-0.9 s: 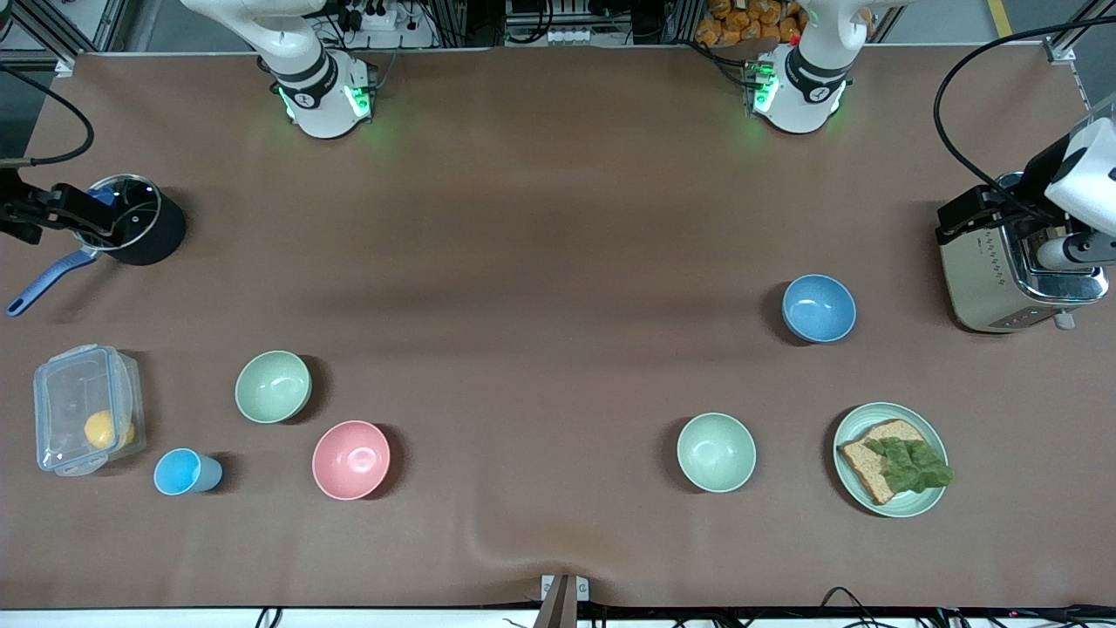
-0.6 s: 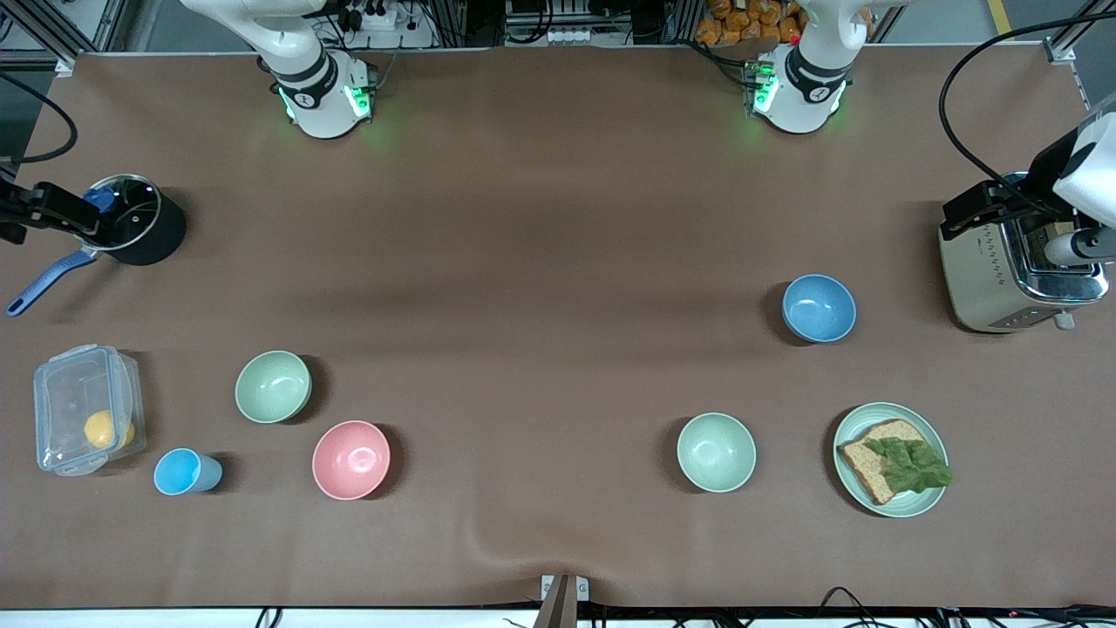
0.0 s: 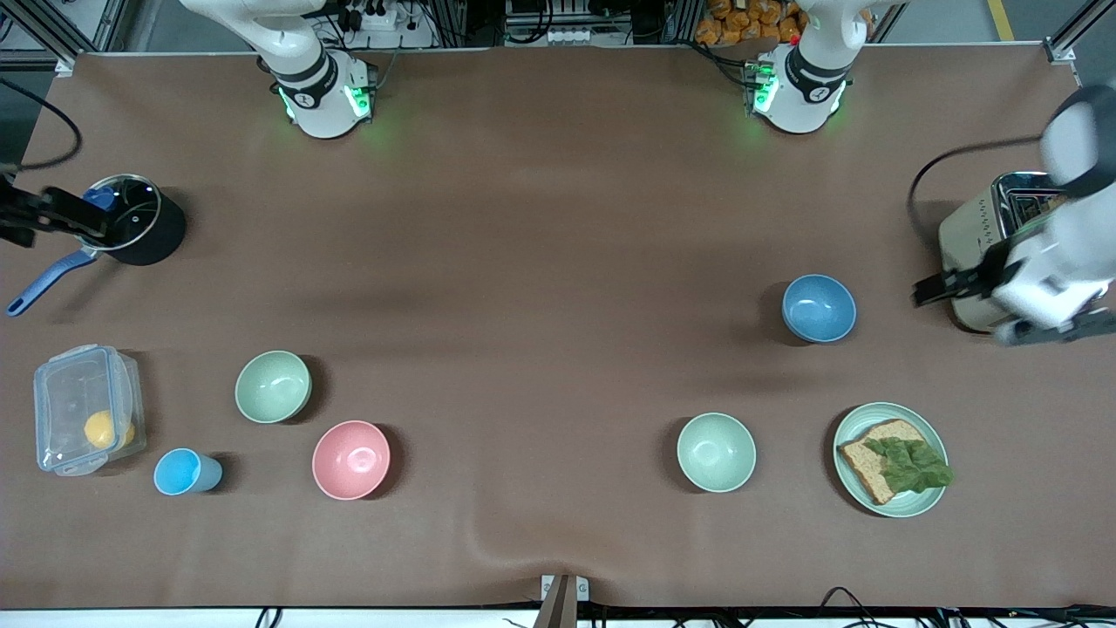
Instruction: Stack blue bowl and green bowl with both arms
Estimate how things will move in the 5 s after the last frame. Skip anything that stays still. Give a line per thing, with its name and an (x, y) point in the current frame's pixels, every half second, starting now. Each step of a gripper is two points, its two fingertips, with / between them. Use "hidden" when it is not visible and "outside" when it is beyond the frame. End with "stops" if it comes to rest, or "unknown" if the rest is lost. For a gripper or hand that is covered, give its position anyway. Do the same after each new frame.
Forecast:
blue bowl: (818, 309) (818, 309) (818, 309) (818, 309) (817, 310) (812, 319) (781, 321) (734, 321) (685, 321) (671, 324) (618, 332)
green bowl: (272, 387) (273, 387) (277, 387) (281, 387) (290, 384) (361, 379) (491, 381) (521, 367) (519, 348) (515, 340) (513, 338)
robot's left gripper: (916, 303)/(974, 295) (850, 315)/(897, 308) (836, 314)/(880, 308) (833, 311)/(868, 307) (845, 309)/(849, 309) (847, 319)/(849, 319) (818, 320)/(821, 320) (766, 319)/(768, 318) (713, 315)/(715, 315) (708, 316)/(710, 315) (658, 321)/(660, 320)
robot's right gripper: (42, 243)/(115, 242) (162, 351)/(219, 349) (217, 385)/(264, 386) (242, 384)/(269, 387) (259, 384)/(262, 384) (327, 367)/(329, 367) (469, 373)/(471, 374) (540, 326)/(542, 328) (501, 321)/(502, 323) (494, 304)/(513, 330) (439, 320)/(453, 365)

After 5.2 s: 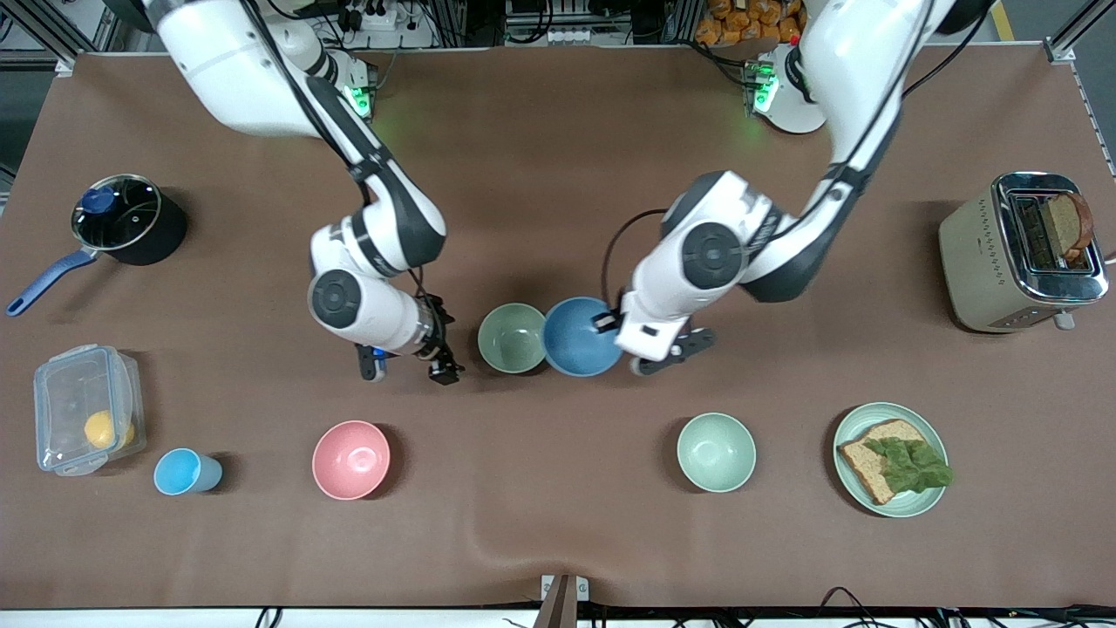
blue bowl: (581, 337) (556, 335) (531, 334) (516, 334) stops
robot's left gripper: (614, 324)/(616, 323) (559, 323)/(561, 321) (555, 319)/(557, 318) (545, 319)/(547, 318) (541, 319)/(543, 319) (539, 319)/(541, 317) (537, 318)/(541, 315) (523, 334)/(556, 317) (651, 345)/(700, 316) (851, 297)/(915, 280) (900, 244)/(971, 235)
robot's right gripper: (451, 323)/(460, 369) (477, 325)/(484, 369) (471, 329)/(476, 373) (464, 333)/(468, 376) (464, 333)/(468, 376) (470, 333)/(474, 377) (474, 335)/(477, 379) (473, 336)/(477, 380) (437, 336)/(449, 382) (301, 335)/(343, 368) (163, 298)/(227, 306)

